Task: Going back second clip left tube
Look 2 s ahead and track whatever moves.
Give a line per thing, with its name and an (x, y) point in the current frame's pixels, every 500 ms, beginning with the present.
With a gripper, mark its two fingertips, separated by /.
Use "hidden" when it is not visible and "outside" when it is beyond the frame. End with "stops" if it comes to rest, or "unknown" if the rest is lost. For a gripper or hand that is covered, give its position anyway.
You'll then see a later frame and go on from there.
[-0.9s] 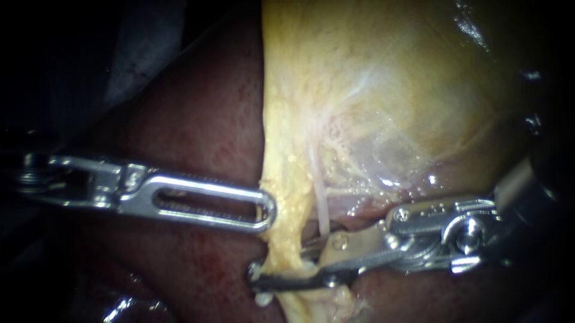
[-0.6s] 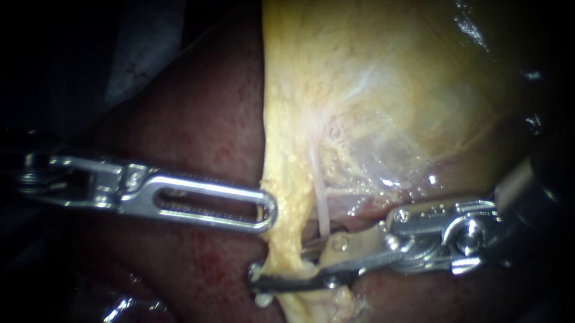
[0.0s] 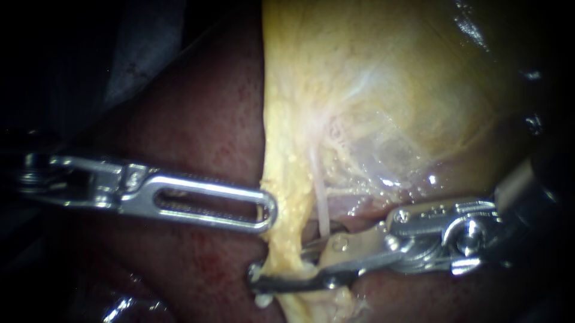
white surgical clip: (285, 285) (295, 286) (296, 288) (298, 286) (301, 285)
left gripper: (276, 213)/(269, 214) (276, 213)/(269, 214) (277, 213)/(270, 214) (282, 212)/(275, 213) (288, 212)/(280, 213)
right gripper: (253, 286)/(252, 269) (266, 301)/(269, 254) (277, 301)/(281, 250) (343, 270)/(344, 216) (410, 239)/(406, 181)

